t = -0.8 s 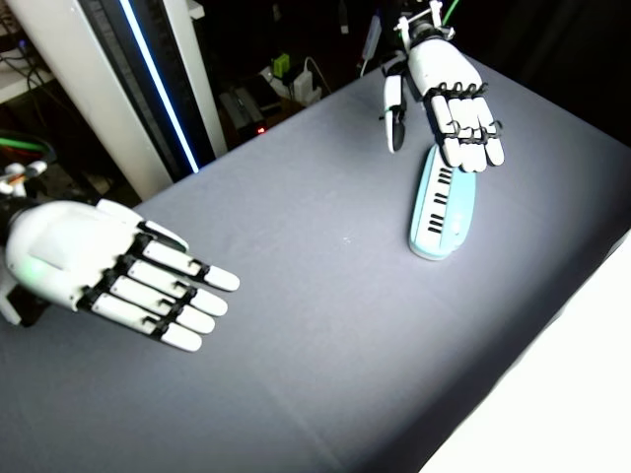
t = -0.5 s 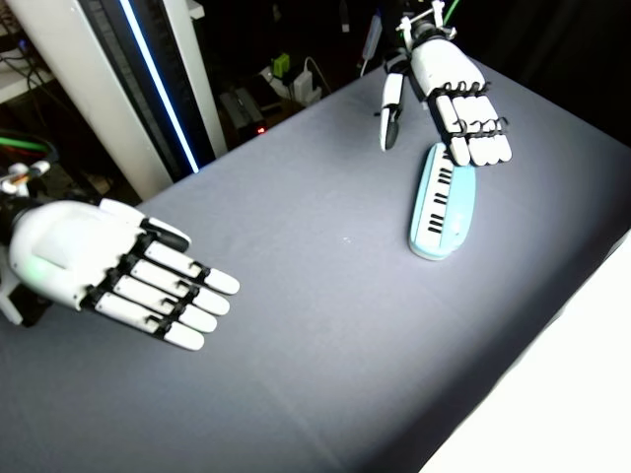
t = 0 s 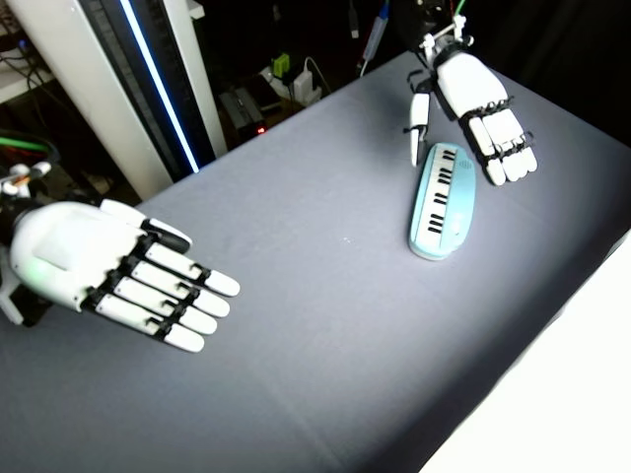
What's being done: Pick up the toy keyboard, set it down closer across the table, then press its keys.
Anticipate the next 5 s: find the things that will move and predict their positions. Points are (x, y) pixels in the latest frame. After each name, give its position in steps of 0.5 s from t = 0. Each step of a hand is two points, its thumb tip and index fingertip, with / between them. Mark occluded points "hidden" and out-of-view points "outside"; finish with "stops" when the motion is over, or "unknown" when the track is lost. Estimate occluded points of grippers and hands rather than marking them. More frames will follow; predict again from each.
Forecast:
light blue toy keyboard: (444, 202) (444, 202) (444, 202) (444, 200) (434, 201) (416, 204) (400, 216) (371, 248) (346, 273) (335, 285) (341, 286)
left robot hand: (188, 245)/(236, 289) (188, 247)/(235, 291) (187, 248)/(235, 292) (187, 248)/(234, 292) (186, 249)/(233, 292) (185, 250)/(233, 294) (189, 245)/(237, 288) (190, 241)/(238, 280) (190, 238)/(239, 275) stops
right robot hand: (415, 164)/(499, 182) (405, 178)/(481, 208) (404, 186)/(480, 221) (409, 187)/(482, 219) (403, 187)/(468, 219) (388, 186)/(447, 223) (377, 194)/(430, 234) (353, 218)/(397, 265) (332, 238)/(370, 300) (335, 229)/(379, 290) (369, 186)/(433, 220)

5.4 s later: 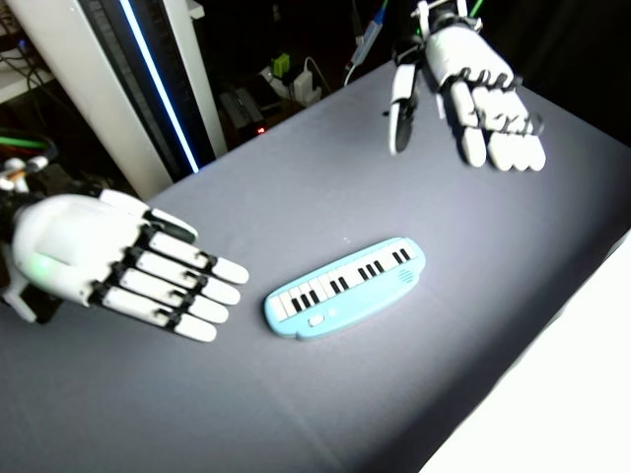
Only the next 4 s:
left robot hand: (194, 236)/(245, 276) (243, 250)/(302, 279) (282, 255)/(347, 278) (281, 257)/(352, 285) (269, 255)/(349, 291) (259, 259)/(338, 296) (256, 263)/(333, 298) (243, 257)/(327, 295) (224, 231)/(303, 262)
right robot hand: (396, 152)/(476, 164) (421, 119)/(504, 106) (436, 97)/(526, 69) (437, 97)/(528, 68) (438, 97)/(529, 69) (439, 97)/(531, 68) (439, 97)/(530, 68) (439, 97)/(531, 68) (443, 95)/(534, 64)

